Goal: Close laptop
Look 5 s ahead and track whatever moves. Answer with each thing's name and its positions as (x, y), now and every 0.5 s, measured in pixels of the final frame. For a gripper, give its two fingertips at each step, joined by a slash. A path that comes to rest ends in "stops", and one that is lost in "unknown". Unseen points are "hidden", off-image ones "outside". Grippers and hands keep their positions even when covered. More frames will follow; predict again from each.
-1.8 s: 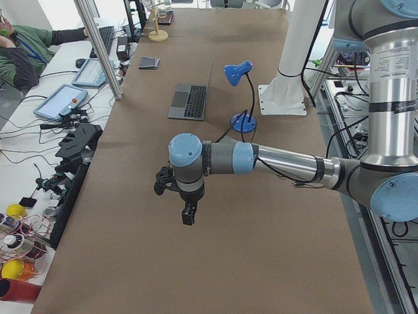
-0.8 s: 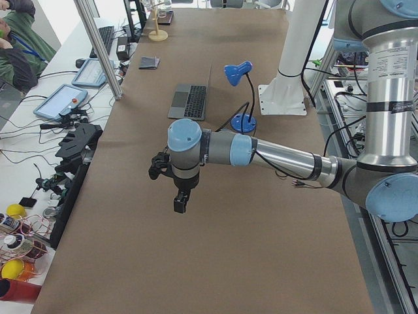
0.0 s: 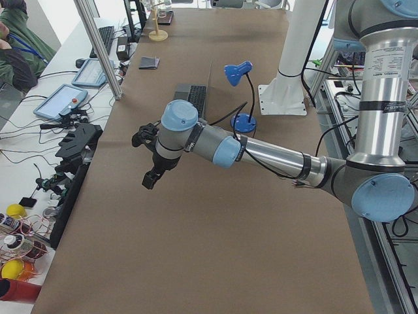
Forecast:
robot's left gripper: (151, 186)/(167, 169) (156, 176)/(173, 160) (173, 152)/(186, 137) (194, 132)/(203, 116) (209, 119)/(215, 107) (219, 102)/(219, 102) (219, 96)/(219, 96) (219, 95)/(219, 95) (218, 94)/(218, 94) (211, 92)/(211, 92) (200, 92)/(200, 92)
robot's right gripper: (215, 6)/(211, 0) (215, 9)/(212, 5) (214, 19)/(212, 17) (219, 32)/(219, 31) (229, 40)/(229, 40) (228, 47)/(228, 47) (223, 56)/(223, 56) (224, 63)/(224, 63) (219, 63)/(219, 63) (213, 62)/(213, 62) (207, 64)/(207, 64)

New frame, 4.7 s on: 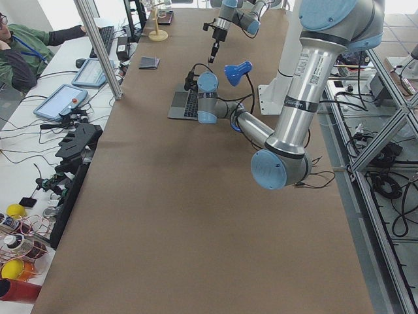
robot's left gripper: (206, 92)/(206, 92) (196, 92)/(196, 92) (186, 95)/(186, 95) (176, 107)/(176, 107) (177, 114)/(177, 114) (173, 115)/(173, 115) (167, 112)/(167, 112) (166, 115)/(167, 110) (153, 130)/(163, 116) (138, 158)/(154, 143) (155, 198)/(169, 178)
robot's right gripper: (211, 63)/(211, 63) (203, 64)/(203, 64) (192, 68)/(192, 68) (188, 74)/(188, 74) (189, 79)/(189, 79) (189, 79)/(189, 79) (189, 78)/(189, 78) (184, 70)/(185, 69) (184, 49)/(185, 44) (195, 22)/(195, 16) (210, 6)/(209, 1)

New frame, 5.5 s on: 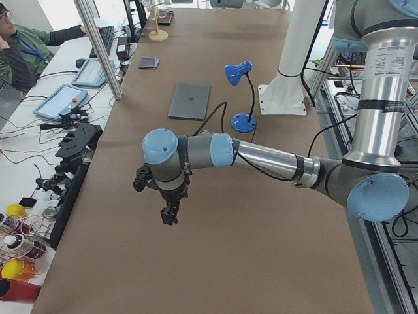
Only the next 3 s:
robot's left gripper: (175, 220)/(185, 197) (179, 215)/(188, 192) (178, 208)/(189, 185) stops

